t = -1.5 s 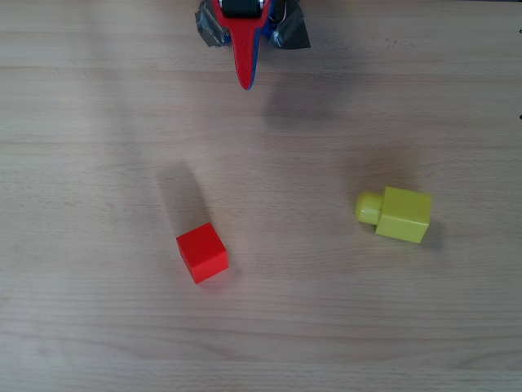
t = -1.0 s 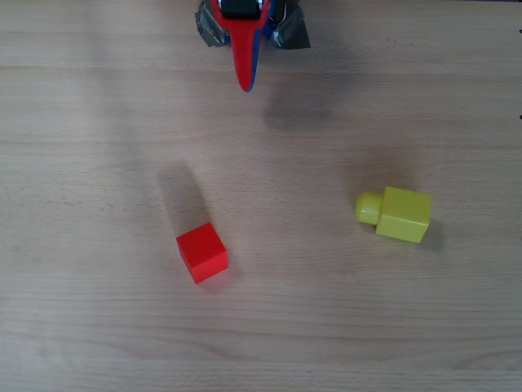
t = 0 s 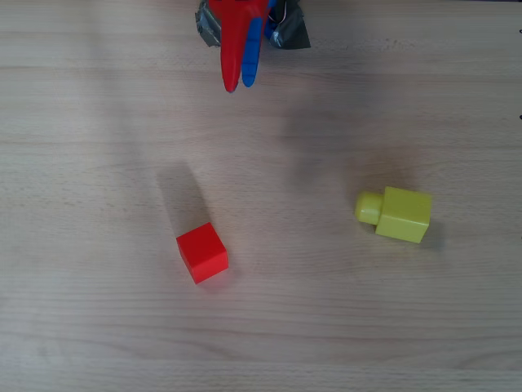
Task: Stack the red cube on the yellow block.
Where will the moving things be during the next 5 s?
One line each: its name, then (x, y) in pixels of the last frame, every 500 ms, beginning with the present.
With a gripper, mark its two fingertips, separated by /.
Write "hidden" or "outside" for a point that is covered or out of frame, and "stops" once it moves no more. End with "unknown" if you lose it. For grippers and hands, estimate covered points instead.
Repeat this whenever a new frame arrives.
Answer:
red cube: (202, 252) (202, 252) (202, 252) (202, 252) (202, 252) (202, 252) (202, 252) (204, 249) (215, 234) (223, 228) (224, 226)
gripper: (248, 88)/(232, 98) (233, 113)/(201, 143) (208, 123)/(148, 184) (212, 128)/(167, 210) (221, 144)/(194, 239) (233, 179)/(211, 276) (233, 199)/(205, 297) (220, 198)/(180, 291) (221, 203)/(196, 260) (230, 204)/(202, 273) (244, 208)/(218, 274)

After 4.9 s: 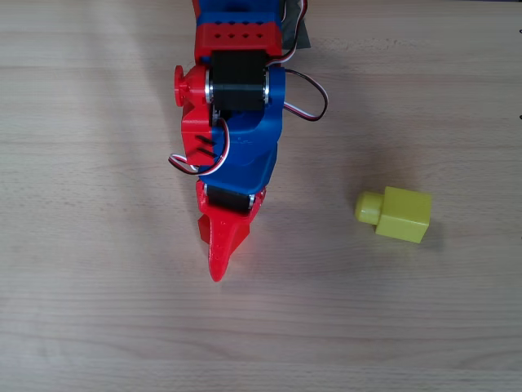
red cube: (223, 228) (229, 219) (234, 211) (262, 192) (319, 183) (373, 185) (382, 189) (389, 192) (391, 192) stops
gripper: (244, 207)/(218, 278) (246, 204)/(224, 238) (245, 202)/(230, 225) (259, 190)/(248, 212) (322, 186)/(321, 208) (363, 190)/(370, 213) (373, 192)/(385, 214) (388, 194)/(403, 215) (385, 195)/(399, 216) (385, 195)/(400, 215) (386, 193)/(403, 213)

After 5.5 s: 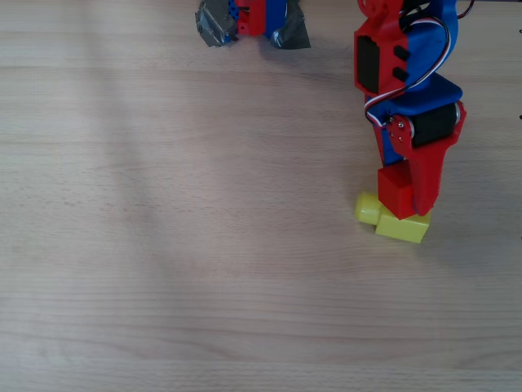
red cube: (405, 189) (417, 181) (411, 180) (398, 183) (401, 190) stops
gripper: (398, 191)/(416, 211) (408, 185)/(427, 204) (403, 182)/(421, 202) (393, 179)/(410, 206) (398, 184)/(426, 221) (398, 185)/(428, 223) (389, 174)/(424, 223) (392, 173)/(430, 227) (406, 159)/(449, 208) (361, 131)/(367, 173) (298, 101)/(298, 101)

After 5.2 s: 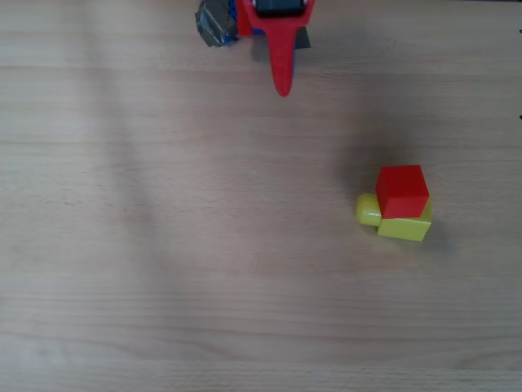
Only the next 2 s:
gripper: (286, 97)/(286, 97) (273, 81)/(273, 81) (275, 95)/(275, 95) (272, 108)/(272, 108) (266, 109)/(266, 109)

